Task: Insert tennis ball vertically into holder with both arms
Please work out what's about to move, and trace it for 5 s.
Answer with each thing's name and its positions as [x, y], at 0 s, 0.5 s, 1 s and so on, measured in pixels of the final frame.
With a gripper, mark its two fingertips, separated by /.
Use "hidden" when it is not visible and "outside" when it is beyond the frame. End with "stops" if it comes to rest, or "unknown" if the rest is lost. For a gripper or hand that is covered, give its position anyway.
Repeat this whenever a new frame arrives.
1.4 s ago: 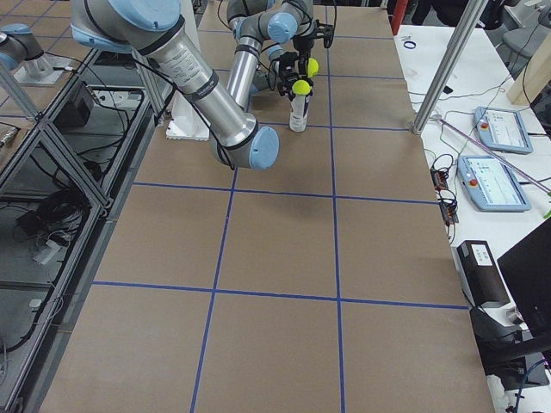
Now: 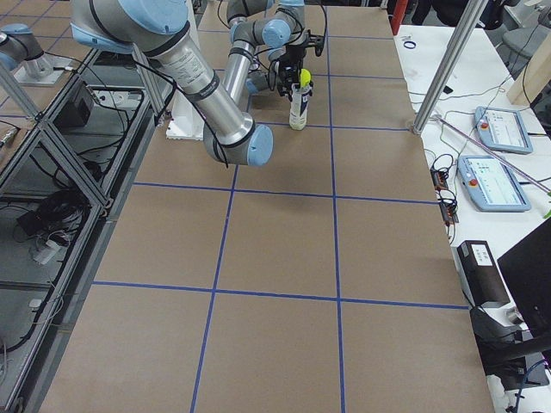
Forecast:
yellow tennis ball: [302, 78] [301, 92] [299, 106] stops
robot's left gripper: [311, 96]/[292, 101] [311, 96]/[292, 101] [311, 96]/[292, 101] [311, 96]/[292, 101] [312, 92]/[293, 97] [311, 81]/[292, 86] [313, 68]/[294, 73] [334, 50]/[318, 59] [352, 32]/[342, 40] [362, 8]/[355, 16] outside/[362, 8]
robot's right gripper: [300, 79]/[298, 89] [300, 78]/[298, 89] [299, 74]/[297, 88] [299, 73]/[296, 87] [307, 70]/[305, 85] [324, 80]/[325, 96] [345, 104]/[349, 119] [378, 157]/[388, 177] [386, 203]/[397, 227] [384, 213]/[395, 238] [384, 212]/[395, 238]

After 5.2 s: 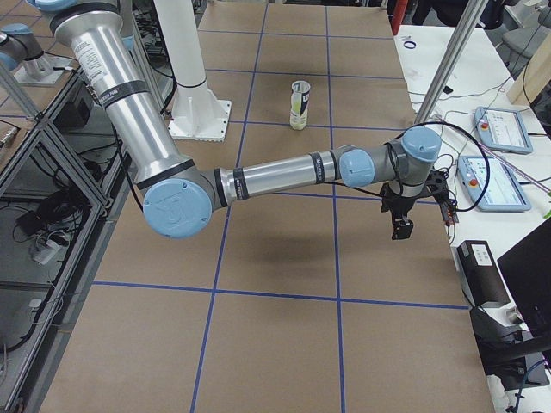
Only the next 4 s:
robot's left gripper: outside/[357, 6] outside outside outside stops
robot's right gripper: [384, 213]/[395, 238] [380, 218]/[390, 244] [369, 234]/[376, 261] [347, 249]/[351, 277] [337, 250]/[341, 278] stops

